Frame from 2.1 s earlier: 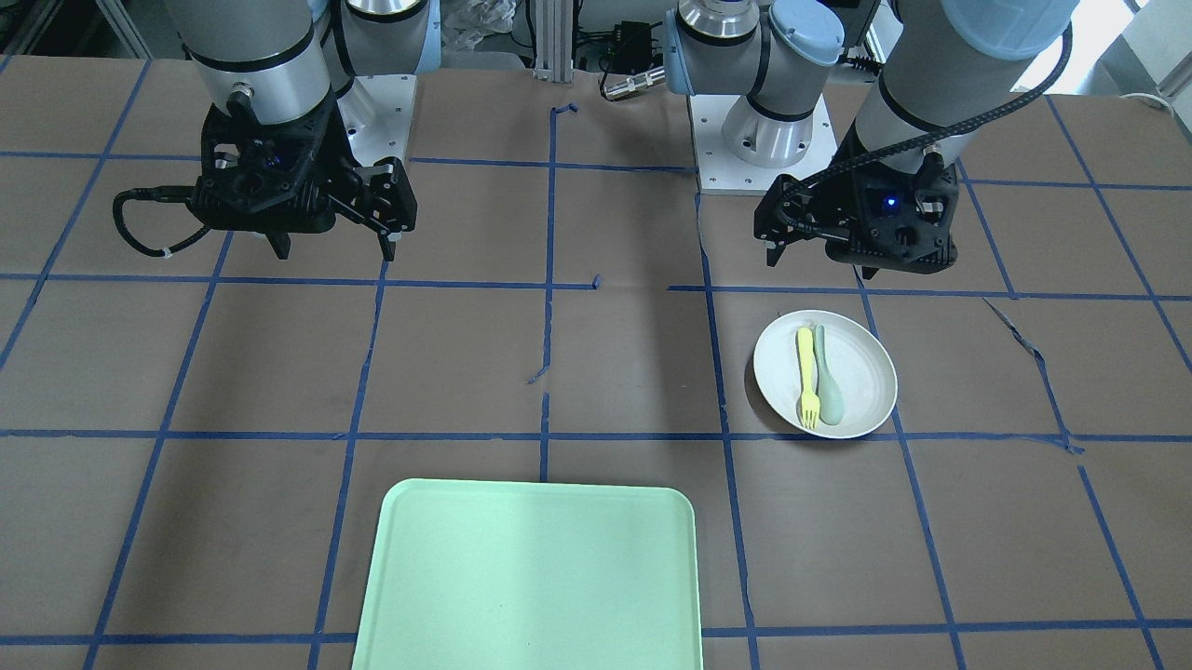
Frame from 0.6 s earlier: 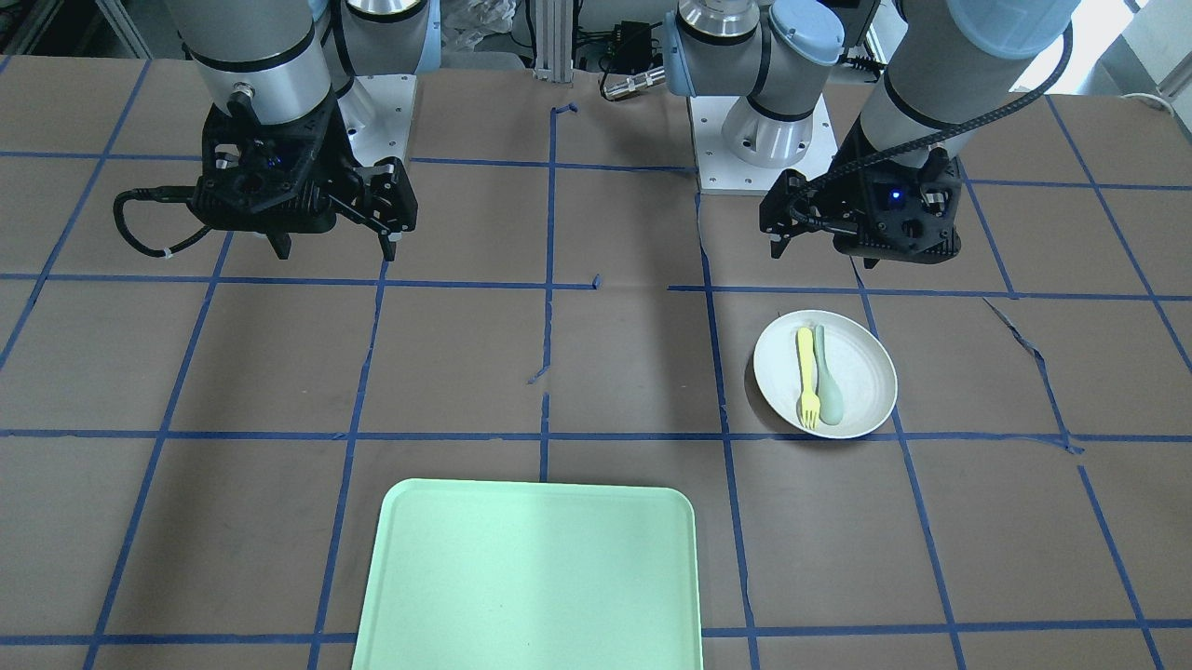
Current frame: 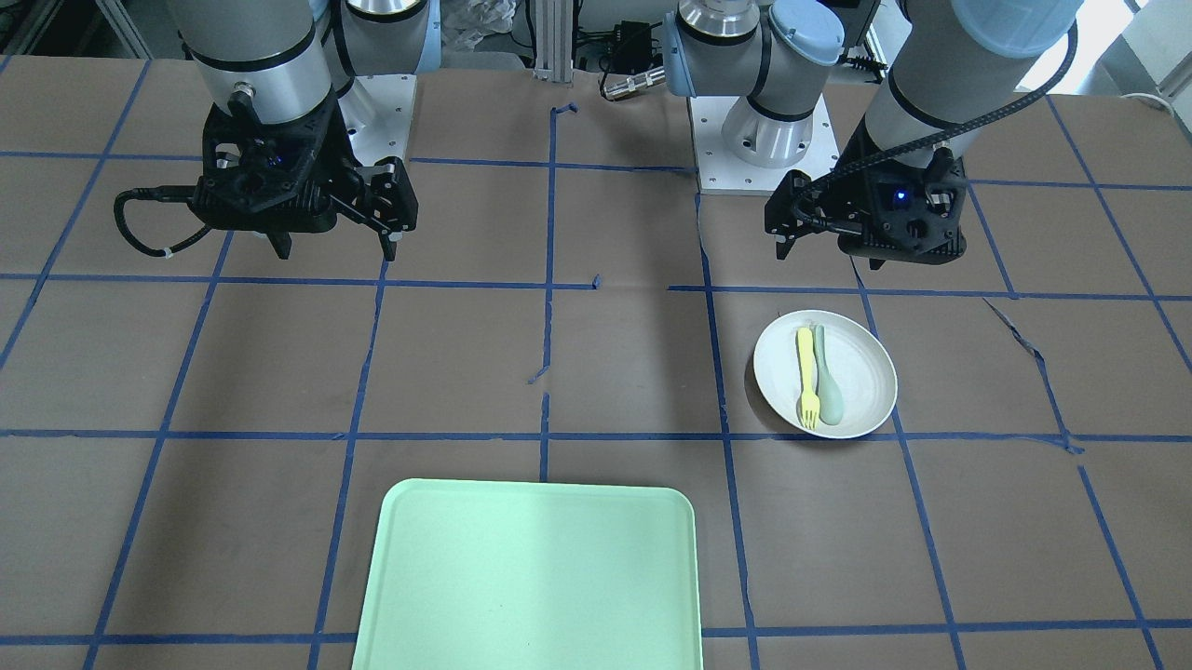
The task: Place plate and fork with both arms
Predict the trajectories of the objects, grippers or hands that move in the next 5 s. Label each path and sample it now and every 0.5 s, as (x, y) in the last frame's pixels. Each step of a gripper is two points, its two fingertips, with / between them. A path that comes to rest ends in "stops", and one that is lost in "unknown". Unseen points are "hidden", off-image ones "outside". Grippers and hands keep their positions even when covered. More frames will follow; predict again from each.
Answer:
white round plate: (825, 374) (825, 374) (825, 374) (825, 374) (825, 374) (825, 374) (824, 375) (823, 378) (830, 410) (837, 447) (783, 493)
yellow plastic fork: (807, 376) (807, 376) (807, 376) (807, 376) (807, 376) (807, 376) (806, 377) (805, 379) (810, 413) (817, 452) (764, 499)
pale green spoon: (827, 376) (827, 376) (827, 376) (827, 376) (827, 376) (827, 376) (826, 377) (825, 379) (831, 410) (837, 445) (785, 490)
robot's left gripper: (867, 263)/(782, 254) (867, 268)/(786, 261) (947, 295)/(874, 299) (968, 314)/(906, 316) (942, 351)/(892, 347) (904, 365)/(867, 361) (893, 369)/(860, 366) (876, 371)/(874, 370) (893, 379)/(890, 379) (904, 409)/(901, 409) (873, 491)/(871, 491)
robot's right gripper: (389, 253)/(292, 250) (389, 253)/(293, 251) (389, 254)/(293, 251) (385, 255)/(288, 252) (377, 255)/(279, 251) (370, 241)/(271, 235) (365, 241)/(266, 234) (328, 247)/(228, 237) (333, 242)/(231, 235) (330, 243)/(224, 236) (333, 272)/(228, 267)

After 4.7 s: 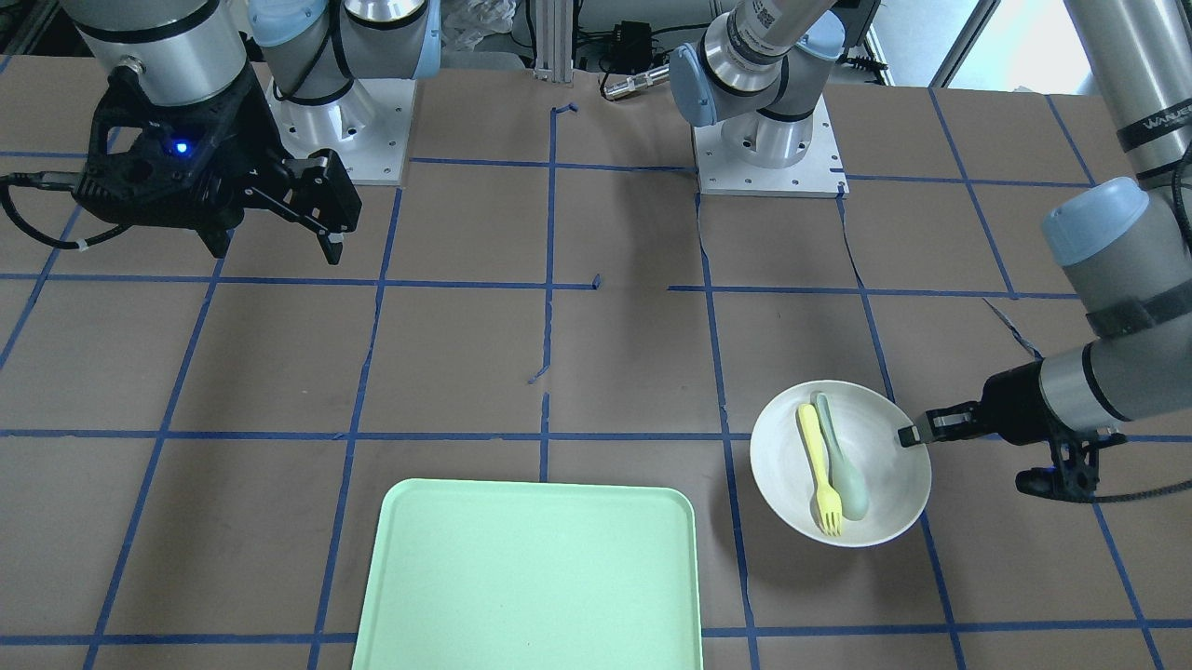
white round plate: (840, 463) (741, 516) (642, 568) (569, 595) (543, 592) stops
yellow plastic fork: (819, 469) (722, 521) (624, 573) (551, 602) (521, 599) stops
pale green spoon: (840, 460) (744, 513) (647, 565) (576, 593) (547, 590) stops
robot's left gripper: (902, 440)/(900, 441) (819, 525)/(816, 526) (702, 585)/(698, 585) (651, 589)/(648, 589) (631, 578)/(615, 577) (679, 569)/(621, 567) (847, 496)/(766, 499) (988, 340)/(888, 345) (950, 305)/(858, 309) (923, 314)/(836, 315) (921, 314)/(835, 316)
robot's right gripper: (333, 256)/(228, 249) (340, 287)/(236, 283) (347, 305)/(245, 302) (345, 299)/(243, 295) (353, 288)/(253, 284) (370, 320)/(274, 317) (445, 447)/(359, 450) (507, 526)/(440, 530) (534, 557)/(475, 560) (534, 562)/(478, 564) (531, 563)/(483, 564)

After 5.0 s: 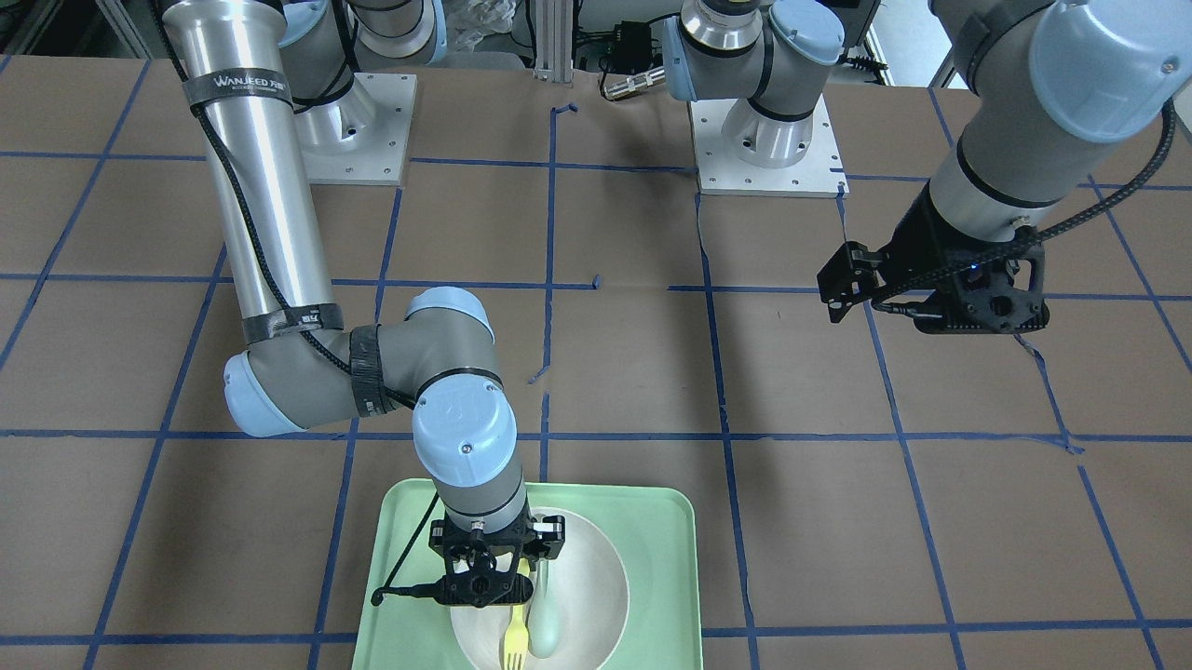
yellow plastic fork: (518, 599) (517, 600) (514, 602) (511, 605) (515, 609) (496, 611) (451, 612) (428, 601) (421, 592) (417, 589) (413, 585)
robot's left gripper: (921, 314)/(835, 316) (916, 313)/(831, 314) (914, 315)/(829, 313) (910, 320)/(825, 316) (905, 319)/(821, 314) (906, 318)/(822, 313) (905, 317)/(822, 313) (910, 309)/(824, 305) (911, 298)/(824, 293) (914, 291)/(825, 285) (909, 289)/(820, 281)
robot's right gripper: (531, 563)/(483, 564) (531, 563)/(486, 564) (529, 563)/(488, 564) (531, 561)/(493, 562) (523, 561)/(506, 561) (519, 560)/(509, 560) (476, 566)/(466, 566) (434, 543)/(425, 543) (438, 535)/(424, 534) (448, 507)/(386, 505) (421, 403)/(332, 401)

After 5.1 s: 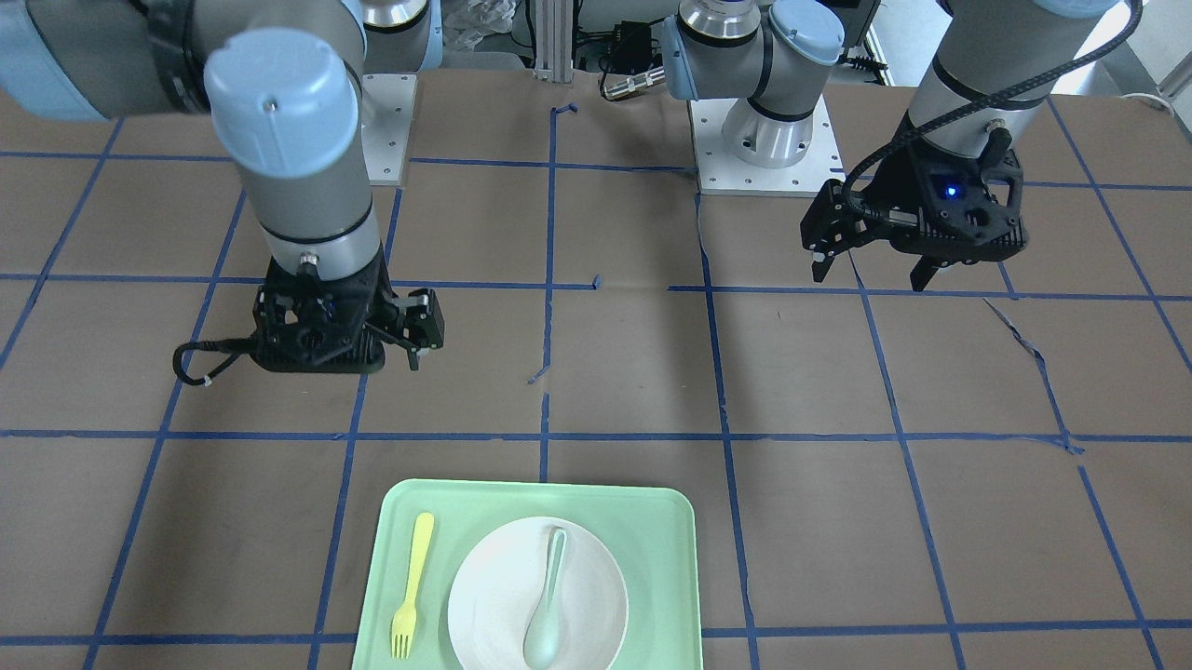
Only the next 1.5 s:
robot's right gripper: (413, 365)/(321, 364) (402, 258)/(302, 264) (351, 229)/(246, 233) (319, 226)/(213, 220)

